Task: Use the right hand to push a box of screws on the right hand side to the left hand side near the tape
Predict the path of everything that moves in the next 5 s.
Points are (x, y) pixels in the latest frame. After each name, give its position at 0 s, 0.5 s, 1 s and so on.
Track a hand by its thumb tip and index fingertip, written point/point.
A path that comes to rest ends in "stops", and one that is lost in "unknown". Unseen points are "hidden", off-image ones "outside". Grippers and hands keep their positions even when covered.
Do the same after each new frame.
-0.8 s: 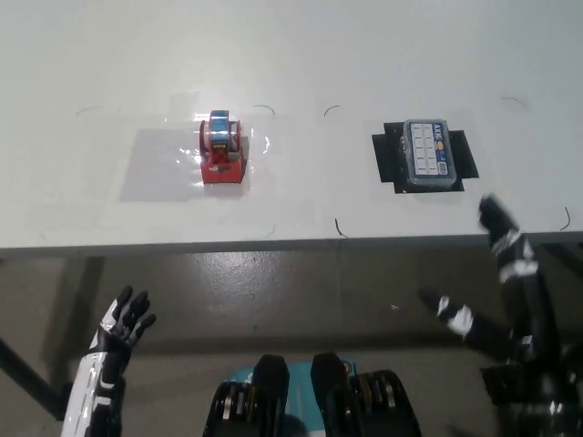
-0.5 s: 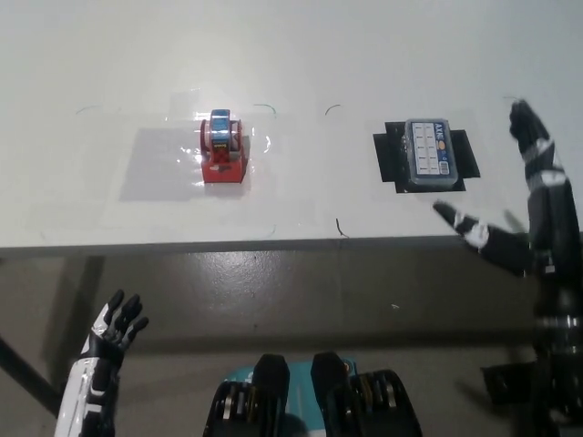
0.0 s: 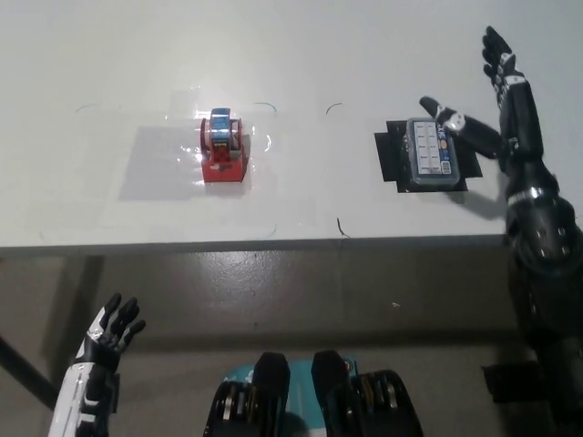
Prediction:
clear plastic box of screws: (431, 153) (431, 153) (431, 153) (431, 153) (421, 152) (399, 153) (350, 158) (305, 166) (272, 176) (261, 179) (262, 180)
red tape dispenser: (221, 147) (221, 147) (221, 147) (221, 147) (211, 149) (205, 150) (209, 149) stops
left robot hand: (115, 376)/(118, 295) (98, 380)/(118, 307) (102, 380)/(121, 305) (104, 378)/(124, 303) (118, 373)/(124, 297) (127, 369)/(126, 293) (129, 367)/(128, 291) (133, 366)/(130, 292) stops
right robot hand: (423, 100)/(490, 28) (425, 92)/(484, 48) (432, 110)/(489, 76) (434, 125)/(489, 99) (414, 122)/(467, 100) (380, 123)/(431, 102) (326, 131)/(373, 108) (282, 141)/(327, 114) (281, 125)/(318, 127) (294, 116)/(318, 137) (342, 88)/(379, 96)

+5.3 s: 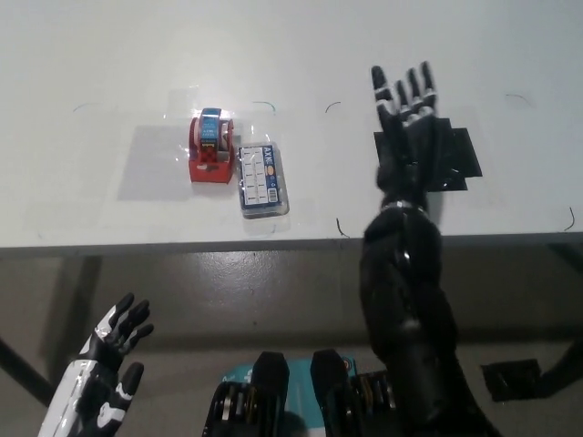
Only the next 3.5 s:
left robot hand: (138, 365)/(130, 295) (115, 350)/(120, 269) (85, 326)/(102, 237) (79, 305)/(91, 239) (96, 315)/(104, 264) (104, 321)/(112, 276) (118, 324)/(122, 279) (137, 330)/(133, 287)
right robot hand: (376, 68)/(424, 64) (428, 208)/(486, 161) (443, 368)/(499, 277) (399, 386)/(441, 288) (407, 355)/(453, 262) (408, 351)/(454, 258) (414, 346)/(457, 256) (421, 346)/(462, 259)

